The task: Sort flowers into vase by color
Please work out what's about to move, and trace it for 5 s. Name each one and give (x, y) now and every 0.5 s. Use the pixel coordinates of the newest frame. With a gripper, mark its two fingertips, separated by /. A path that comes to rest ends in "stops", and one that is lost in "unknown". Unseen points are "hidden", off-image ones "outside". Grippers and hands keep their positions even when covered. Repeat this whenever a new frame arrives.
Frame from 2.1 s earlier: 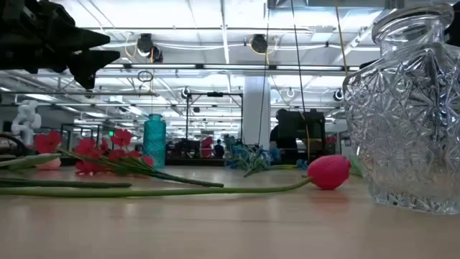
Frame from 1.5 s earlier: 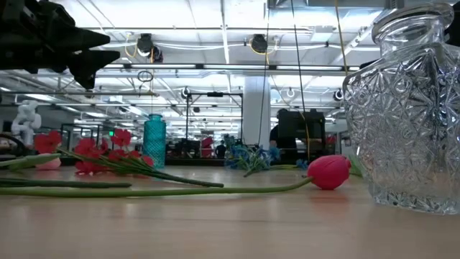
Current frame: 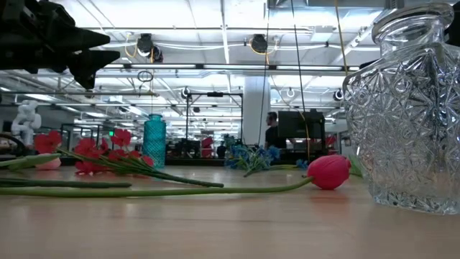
blue flower bunch: (257, 158) (257, 158) (257, 158) (257, 158) (257, 158) (257, 158) (257, 158) (252, 157) (244, 155) (214, 106) (178, 45)
robot's right gripper: (356, 84)/(356, 84) (346, 101)/(346, 101) (302, 90)/(302, 90) (256, 128)/(260, 130) (246, 133)/(267, 140) (245, 169)/(270, 176) (248, 177)/(269, 182) (259, 186)/(269, 187) (247, 175)/(247, 175) (201, 60)/(201, 60) (177, 41)/(177, 41)

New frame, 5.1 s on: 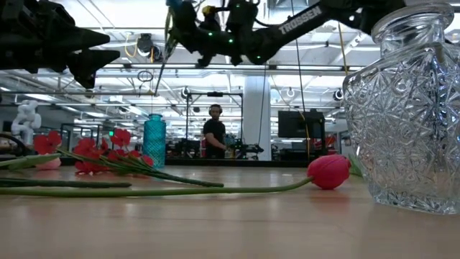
blue flower bunch: (171, 32) (163, 49) (157, 70) (153, 82) (153, 83) (156, 86) stops
robot's left gripper: (119, 55)/(108, 41) (119, 55)/(108, 41) (119, 55)/(108, 41) (119, 55)/(108, 41) (119, 55)/(108, 41) (119, 55)/(108, 41) (119, 55)/(108, 41) (119, 54)/(109, 40) (120, 54)/(111, 39) (143, 63)/(148, 52) (101, 98)/(119, 95)
robot's right gripper: (171, 39)/(171, 39) (162, 52)/(162, 52) (154, 71)/(154, 71) (152, 85)/(153, 86) (152, 87)/(158, 91) (164, 89)/(173, 95) (197, 98)/(208, 106) (237, 77)/(248, 85) (311, 87)/(326, 97) (361, 112)/(372, 123) (364, 99)/(370, 108)

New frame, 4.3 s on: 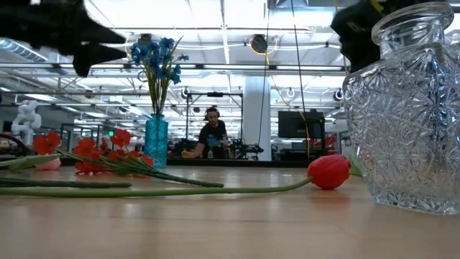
pale pink tulip: (30, 163) (30, 163) (30, 163) (30, 163) (40, 165) (43, 167) (41, 166) hidden hidden hidden hidden
robot's left gripper: (129, 55)/(128, 42) (129, 91)/(142, 86) (32, 96)/(60, 95) outside/(32, 139) outside/(32, 171) outside/(36, 170) (15, 172)/(17, 172) outside (123, 12)/(123, 11) outside outside
robot's right gripper: (349, 112)/(363, 122) (364, 101)/(371, 111) (363, 102)/(369, 111) (356, 102)/(362, 110) (354, 105)/(360, 113) (349, 101)/(355, 110) (349, 101)/(356, 110) (349, 101)/(357, 111) (349, 102)/(358, 111) (355, 104)/(362, 113) (363, 104)/(366, 113)

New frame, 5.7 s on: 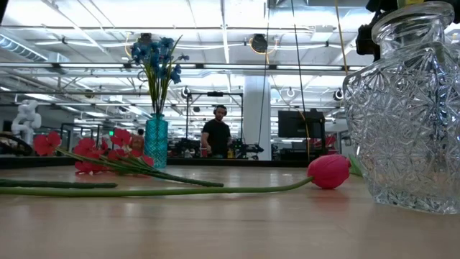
pale pink tulip: (402, 6) (412, 43) (422, 80) (424, 95) stops
robot's left gripper: outside outside outside outside outside (144, 31)/(144, 23) (117, 55)/(116, 48) (112, 64)/(110, 58) (111, 64)/(109, 58) (114, 57)/(112, 50) (116, 52)/(114, 44)
robot's right gripper: (362, 103)/(364, 112) (365, 105)/(367, 114) (367, 106)/(368, 115) (367, 107)/(371, 116) (363, 105)/(371, 116) (369, 101)/(373, 104) (429, 110)/(435, 111) outside outside outside (433, 109)/(434, 110)

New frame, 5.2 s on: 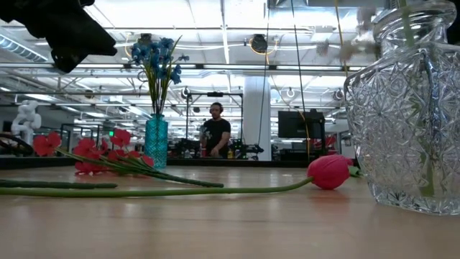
pale pink tulip: (420, 95) (420, 95) (420, 95) (420, 95) (420, 95) (420, 95) (423, 95) (426, 95) (427, 95) (432, 96) (439, 98)
pale pink blossom sprig: (377, 49) hidden hidden hidden hidden (396, 11) (400, 18) (408, 29) (416, 40) (423, 53) (425, 65)
robot's left gripper: (116, 50)/(115, 42) (120, 41)/(118, 32) stops
robot's right gripper: (417, 68)/(418, 69) outside outside outside outside outside outside outside outside outside outside

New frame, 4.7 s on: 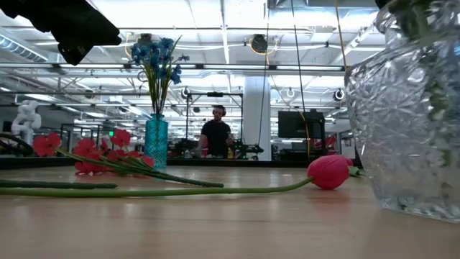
pale pink blossom sprig: (426, 61) (424, 68) (434, 72) (422, 80) stops
robot's left gripper: (120, 40)/(118, 32) (120, 40)/(118, 32) (120, 40)/(118, 32) (120, 40)/(118, 32) (120, 40)/(118, 32) (122, 40)/(120, 32) (122, 41)/(121, 32) (130, 44)/(130, 38) (134, 49)/(135, 43) (137, 54)/(139, 46) (180, 45)/(185, 37)
robot's right gripper: outside outside outside outside outside (413, 104)/(416, 108) (375, 111)/(379, 114) (342, 117)/(347, 121) (327, 120)/(331, 123) (386, 151)/(391, 151) (384, 143)/(384, 143)

